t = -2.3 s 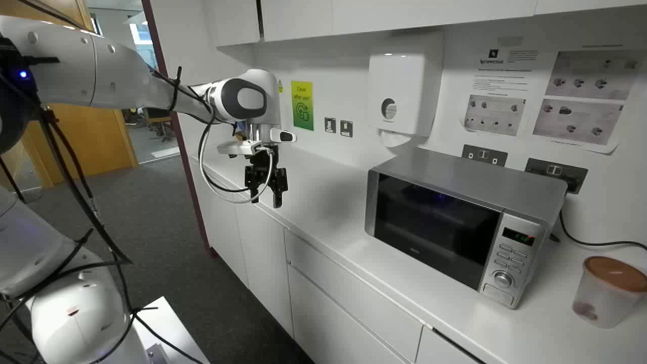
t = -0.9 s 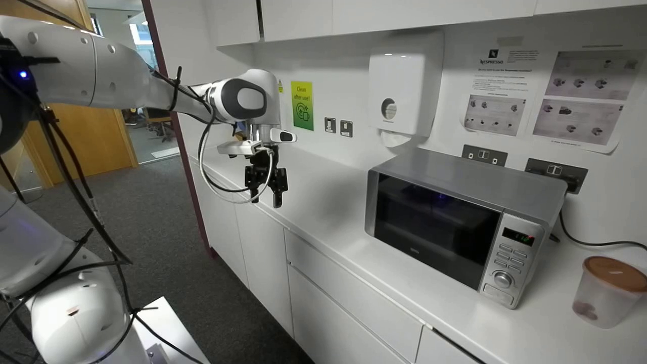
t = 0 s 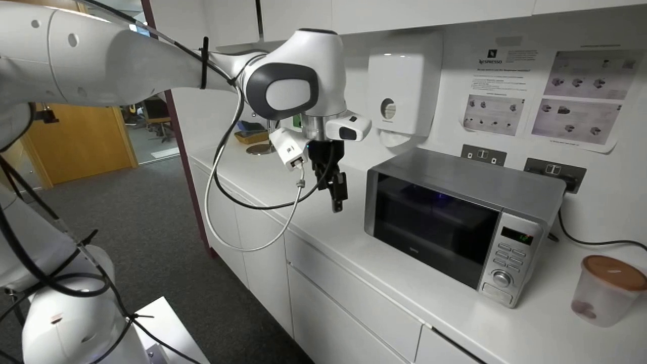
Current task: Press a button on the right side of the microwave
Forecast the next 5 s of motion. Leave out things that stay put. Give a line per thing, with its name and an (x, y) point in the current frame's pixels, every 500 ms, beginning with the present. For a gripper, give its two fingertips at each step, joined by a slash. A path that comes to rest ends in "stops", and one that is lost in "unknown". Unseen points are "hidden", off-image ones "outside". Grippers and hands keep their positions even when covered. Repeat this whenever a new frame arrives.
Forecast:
gripper: (338, 212)/(323, 192) (360, 202)/(343, 182) (360, 202)/(343, 182) (365, 203)/(346, 181) (394, 221)/(375, 187) (390, 226)/(373, 191) (390, 225)/(373, 191) (390, 226)/(373, 191) (411, 239)/(395, 201) (454, 246)/(444, 204) (479, 249)/(482, 207)

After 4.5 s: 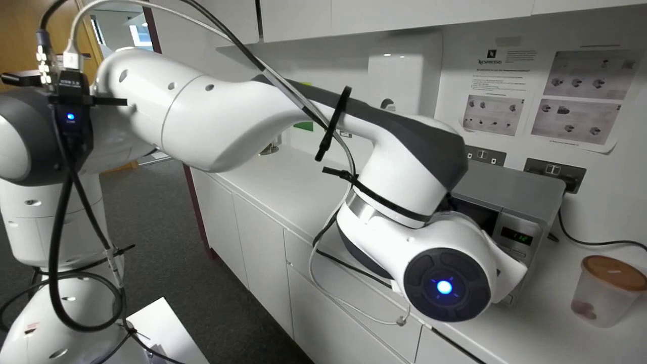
gripper: (457, 245)/(447, 203) (481, 250)/(484, 208) (510, 269)/(526, 229) (507, 274)/(524, 234) (491, 278)/(507, 241) (491, 278)/(507, 241) (497, 280)/(517, 246) (518, 285)/(538, 262) (520, 276)/(523, 272) (511, 277)/(511, 277) (511, 273)/(511, 273)

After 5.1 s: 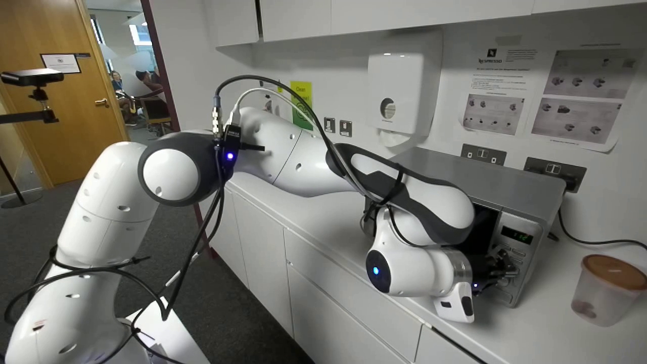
gripper: (512, 272)/(512, 272) (515, 267)/(515, 267) (517, 265)/(517, 265) (522, 268)/(522, 268) (525, 271)/(525, 271) (524, 271)/(524, 271) (524, 270)/(524, 270) (519, 272)/(519, 272) (508, 266)/(508, 266) (504, 253)/(504, 253) (504, 256)/(504, 256)

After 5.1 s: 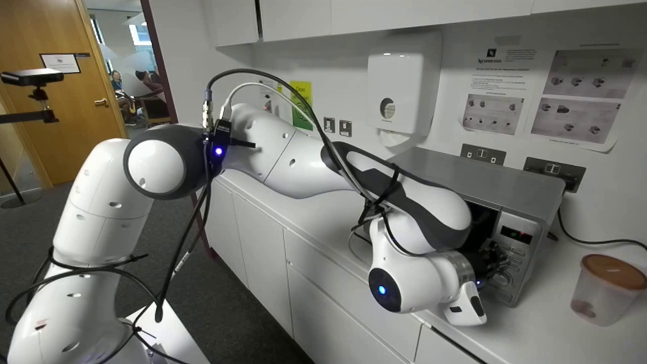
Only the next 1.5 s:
gripper: (502, 262)/(502, 262) (454, 285)/(454, 285) (411, 324)/(411, 324) (403, 340)/(403, 338)

